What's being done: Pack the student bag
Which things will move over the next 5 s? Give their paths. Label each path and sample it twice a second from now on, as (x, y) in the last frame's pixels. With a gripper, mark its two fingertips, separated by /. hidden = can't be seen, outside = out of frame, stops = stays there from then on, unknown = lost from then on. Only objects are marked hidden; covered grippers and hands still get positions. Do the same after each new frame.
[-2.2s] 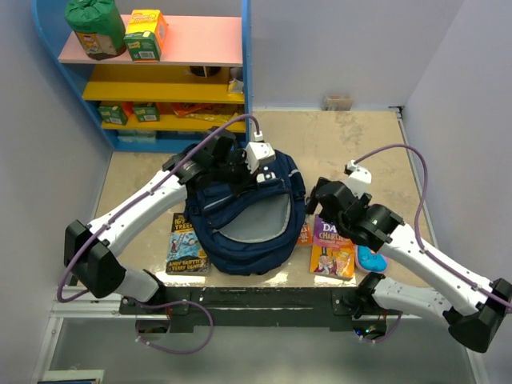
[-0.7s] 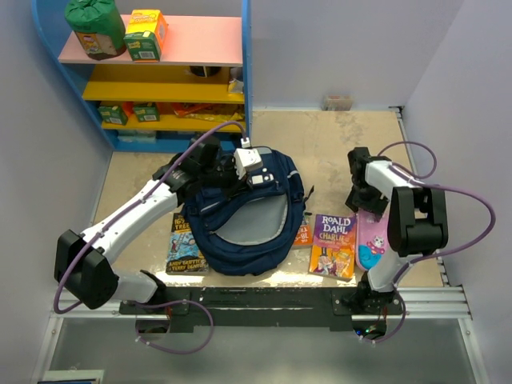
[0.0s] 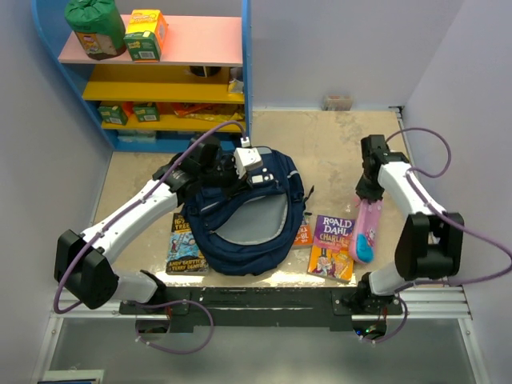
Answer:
pink pencil case: (366, 230) (327, 195) (297, 174) (283, 181) (266, 199) (251, 213) (245, 211) (255, 215) (254, 205) (252, 209) (250, 213)
robot's left gripper: (251, 186)/(252, 186) (251, 184)/(251, 184) (252, 175)/(252, 175) (252, 159)/(252, 159) (251, 167)/(251, 167) (253, 178)/(253, 178) (251, 173)/(251, 173) (259, 172)/(259, 172) (259, 170)/(259, 170) (259, 175)/(259, 175) (268, 187)/(271, 194)
robot's right gripper: (365, 199)/(368, 200) (338, 155)/(341, 158) (308, 144)/(309, 147) (300, 157)/(301, 160) (280, 176)/(282, 179) (264, 200)/(267, 202) (249, 187)/(267, 194) (264, 212)/(284, 215) (270, 225)/(270, 225) (257, 221)/(257, 221) (256, 229)/(267, 226)

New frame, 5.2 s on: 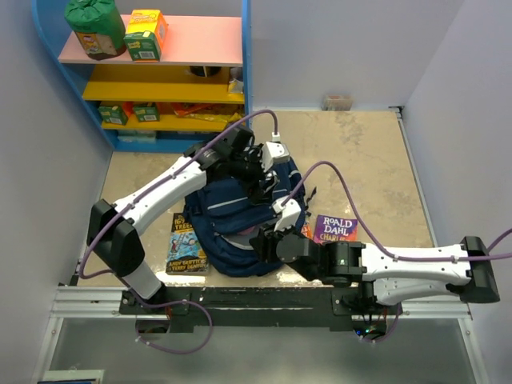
navy blue backpack: (243, 212) (239, 211) (238, 210) (239, 210) (242, 208) (251, 208) (251, 208) (254, 207) stops
purple Roald Dahl book: (333, 248) (333, 248) (333, 248) (333, 248) (334, 248) (343, 247) stops
orange Treehouse book: (294, 217) (294, 217) (294, 217) (294, 217) (295, 216) (301, 214) (301, 214) (302, 213) stops
robot's left gripper: (265, 179)/(273, 200) (208, 164)/(213, 191) (200, 181)/(200, 208) (193, 188)/(188, 216) (206, 191)/(199, 218) (222, 202)/(213, 227) (225, 212)/(219, 229) (225, 214)/(225, 216) (230, 213)/(230, 215) stops
robot's right gripper: (251, 240)/(261, 235) (240, 247)/(251, 239) (229, 244)/(242, 235) (231, 259)/(241, 251) (259, 241)/(259, 241) (277, 234)/(277, 234) (278, 226)/(278, 226) (264, 236)/(268, 233) (232, 259)/(237, 243) (233, 249)/(235, 233) (235, 249)/(233, 235)

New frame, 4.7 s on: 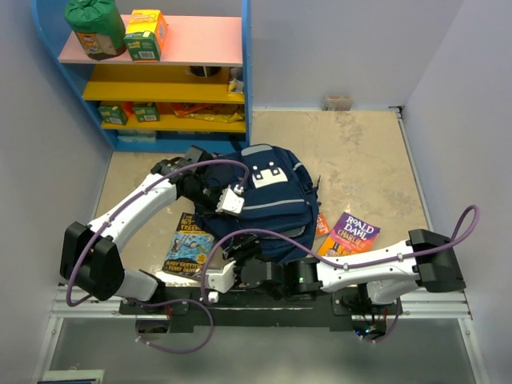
robot's right gripper: (234, 249)/(232, 234) (236, 247)/(233, 233) (230, 241)/(227, 229) (233, 229)/(233, 229) (241, 233)/(241, 233) (259, 237)/(259, 237) (257, 251)/(269, 238) (252, 235)/(263, 223) (250, 241)/(260, 229) (251, 252)/(264, 242) (252, 244)/(263, 237)

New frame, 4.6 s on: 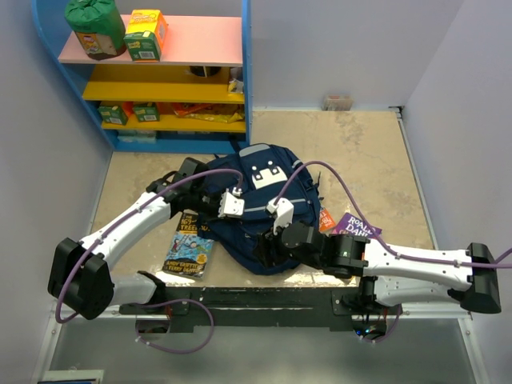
navy blue backpack: (260, 208) (259, 208) (258, 208) (258, 207) (259, 207) (260, 206) (262, 205) (266, 205) (270, 204) stops
orange Treehouse book: (310, 207) (310, 207) (310, 207) (310, 207) (310, 207) (310, 207) (312, 205) (315, 202) (318, 200) stops
robot's left gripper: (233, 216)/(233, 218) (233, 215)/(232, 217) (232, 216)/(231, 218) (233, 214)/(232, 216) (234, 214)/(234, 216) (237, 212)/(237, 214) (229, 211)/(229, 214) (241, 217)/(241, 219) (249, 221)/(249, 223) stops
robot's right gripper: (252, 252)/(265, 243) (251, 241)/(262, 235) (247, 242)/(252, 237) (244, 242)/(245, 241) (237, 247)/(246, 240) (239, 267)/(249, 262) (247, 241)/(256, 238) (260, 238)/(270, 235) (268, 239)/(283, 237) (254, 253)/(267, 252) (257, 245)/(269, 246)

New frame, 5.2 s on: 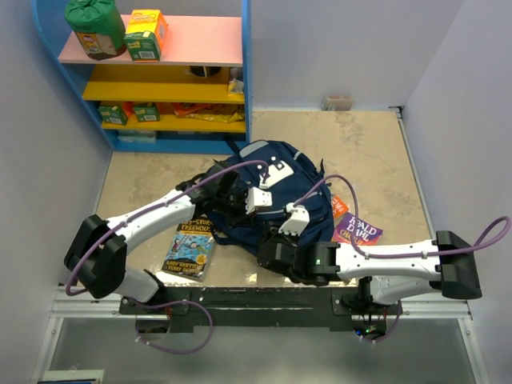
navy blue backpack: (272, 203) (271, 203) (271, 204) (270, 206) (264, 208) (257, 210) (257, 210) (256, 210) (255, 212) (248, 221) (241, 230)
purple Roald Dahl book: (348, 245) (348, 245) (348, 245) (348, 245) (348, 245) (348, 245) (348, 245) (348, 245) (348, 245) (353, 247) (360, 252)
orange Treehouse book: (319, 199) (319, 199) (319, 199) (319, 199) (319, 199) (319, 199) (319, 199) (319, 199) (319, 200) (321, 206) (323, 212)
black and blue Treehouse book: (190, 247) (190, 247) (190, 247) (190, 247) (188, 248) (185, 249) (185, 249) (185, 249) (184, 249) (179, 252) (173, 253)
robot's left gripper: (253, 220)/(253, 222) (252, 218)/(252, 220) (251, 220)/(251, 222) (252, 224)/(252, 226) (245, 225)/(245, 227) (220, 215)/(219, 238) (259, 216)/(257, 244) (272, 216)/(272, 237) (276, 230)/(276, 230) (253, 240)/(253, 240) (232, 248)/(232, 248)
robot's right gripper: (258, 239)/(268, 241) (258, 236)/(266, 237) (264, 238)/(264, 238) (279, 248)/(279, 248) (295, 250)/(295, 250) (292, 249)/(292, 249) (292, 246)/(292, 246) (293, 248)/(293, 248) (295, 249)/(295, 249) (297, 249)/(297, 249) (290, 247)/(290, 247)

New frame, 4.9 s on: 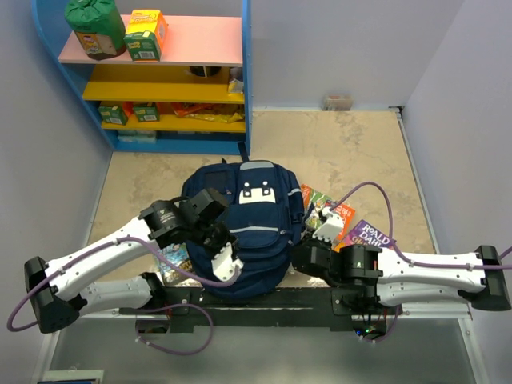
navy blue backpack: (242, 229) (236, 232) (234, 232) (233, 232) (233, 231) (234, 222) (228, 222) (214, 217) (213, 225) (214, 230) (214, 230)
robot's left gripper: (236, 246)/(236, 246) (225, 253)/(225, 253) (223, 254)/(223, 254) (244, 247)/(231, 267) (253, 246)/(244, 263) (247, 244)/(247, 244) (238, 226)/(238, 226) (225, 208)/(225, 208) (226, 209)/(225, 209) (223, 217)/(223, 218) (223, 216)/(223, 217)
robot's right gripper: (293, 248)/(293, 248) (285, 232)/(285, 232) (281, 225)/(282, 226) (290, 217)/(301, 220) (298, 225)/(309, 229) (298, 229)/(310, 231) (291, 223)/(301, 222) (280, 232)/(290, 228) (271, 237)/(282, 230) (267, 241)/(277, 233) (267, 239)/(269, 238)

